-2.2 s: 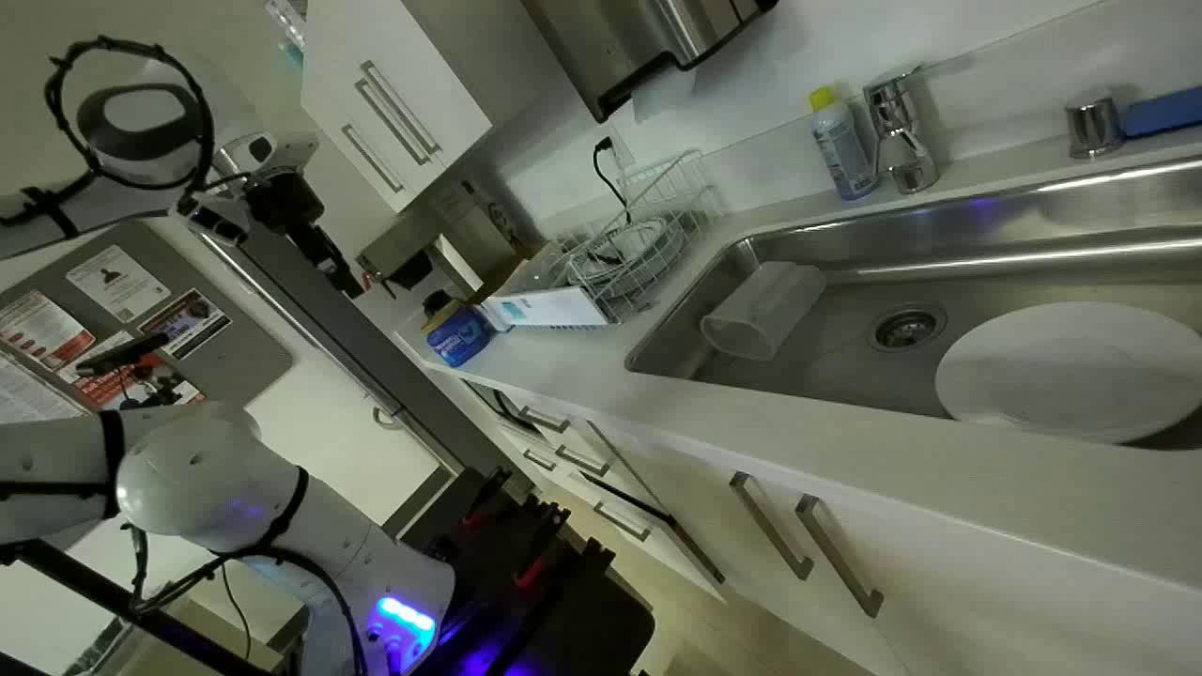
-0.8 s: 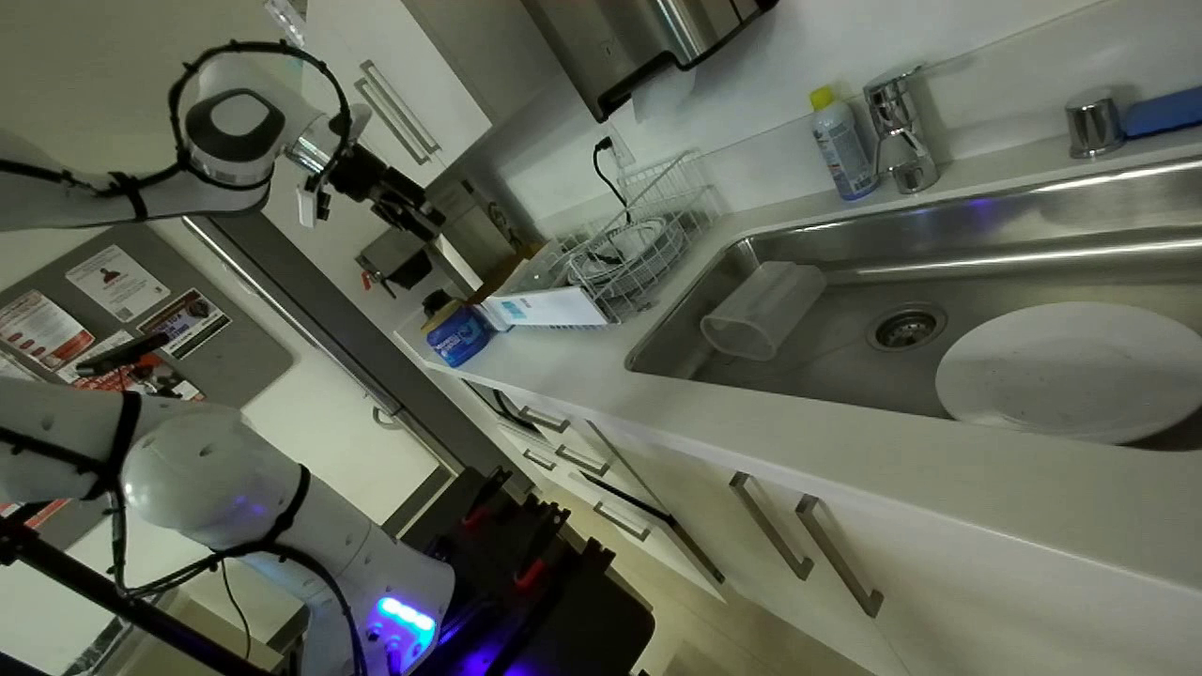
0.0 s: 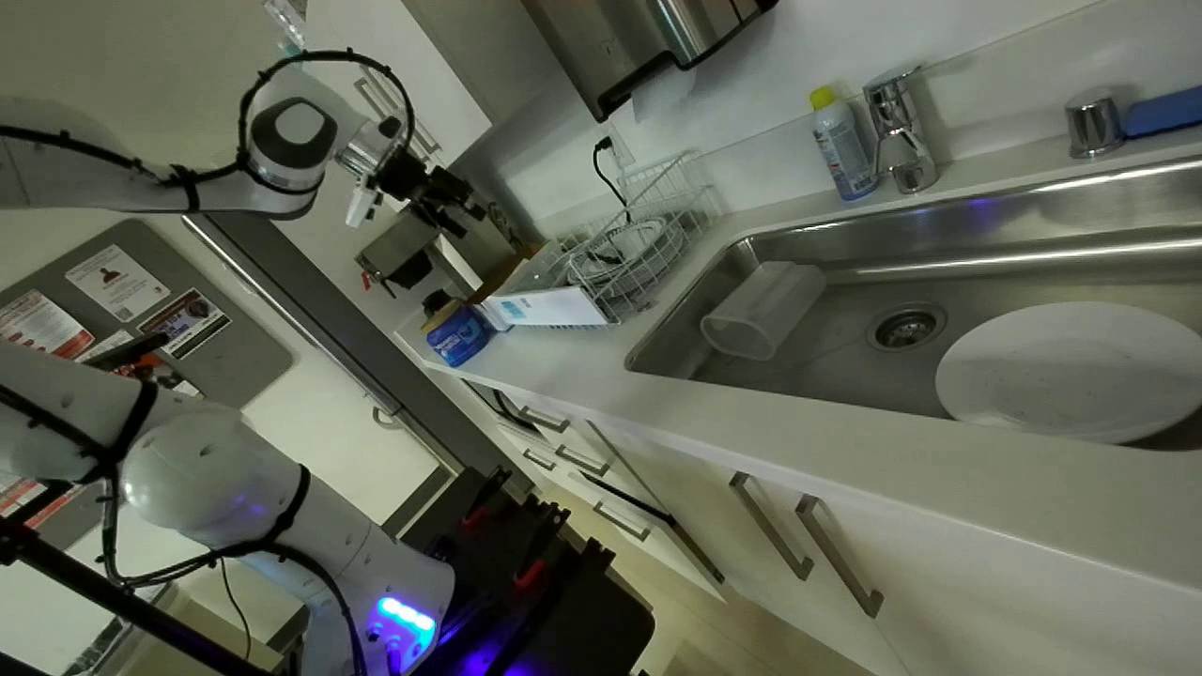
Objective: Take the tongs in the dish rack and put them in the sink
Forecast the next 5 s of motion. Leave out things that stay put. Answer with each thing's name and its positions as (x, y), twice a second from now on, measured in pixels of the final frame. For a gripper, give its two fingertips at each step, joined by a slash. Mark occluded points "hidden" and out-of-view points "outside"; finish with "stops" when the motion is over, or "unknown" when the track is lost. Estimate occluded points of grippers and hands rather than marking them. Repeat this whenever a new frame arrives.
gripper: (485, 217)/(466, 234) (529, 214)/(503, 235) (566, 230)/(539, 252) (565, 230)/(537, 252) (576, 231)/(551, 260) (591, 229)/(567, 257) (593, 232)/(569, 260) (601, 244)/(578, 269) (605, 251)/(588, 266) (610, 255)/(594, 268) (605, 258)/(602, 260)

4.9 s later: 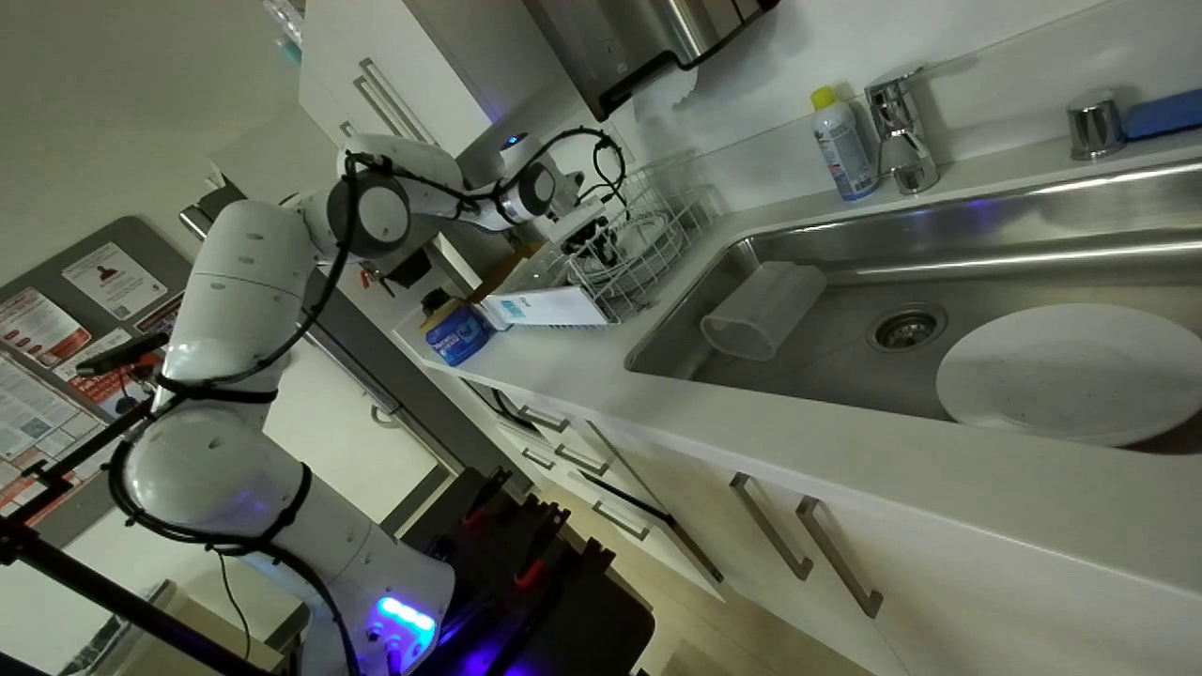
black tongs: (605, 255) (585, 244) (567, 232) (567, 212) (573, 197) (615, 208) (659, 223) (702, 240) (743, 255) (763, 266) (788, 292)
gripper: (605, 258)/(602, 261) (596, 247)/(593, 249) (575, 245)/(573, 248) (560, 230)/(558, 233) (581, 204)/(580, 208) (616, 222)/(614, 225) (620, 227)/(618, 231) (684, 242)/(681, 245) (741, 269)/(737, 272) (752, 274)/(748, 277) (780, 301)/(776, 303)

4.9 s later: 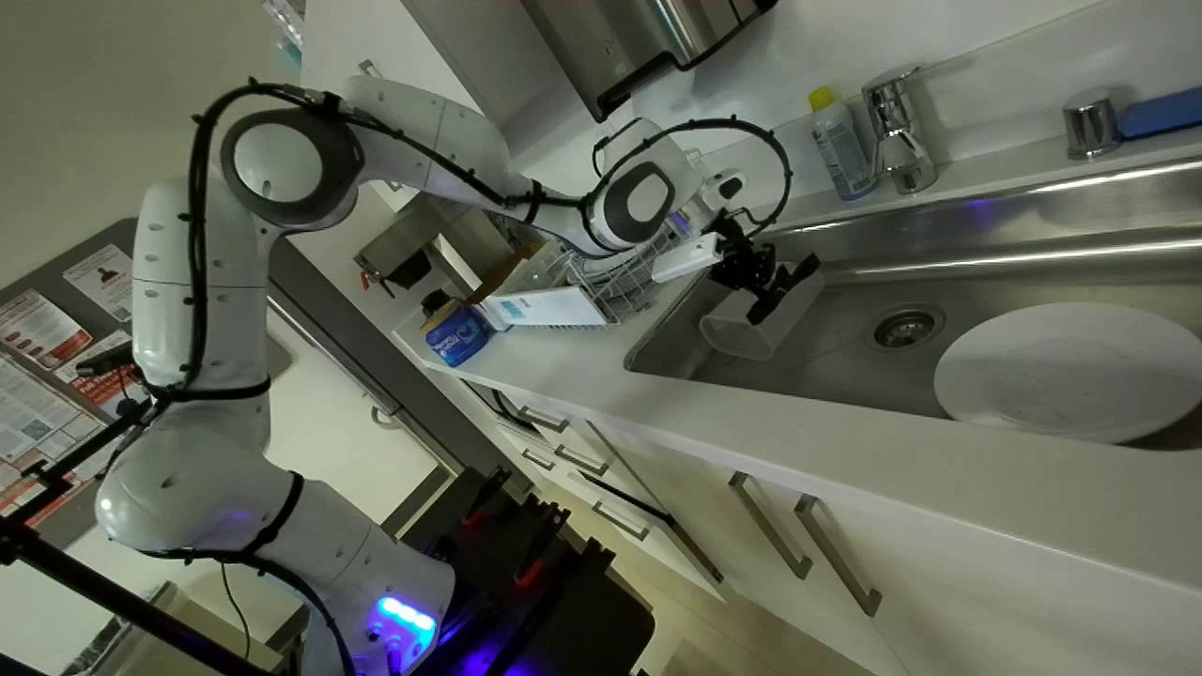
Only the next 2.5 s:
black tongs: (783, 289) (822, 314) (840, 330) (841, 336) stops
gripper: (775, 297)/(770, 298) (815, 321)/(810, 321) (835, 336)/(830, 336) (835, 332)/(820, 333) (830, 292)/(791, 300) (797, 256)/(751, 273)

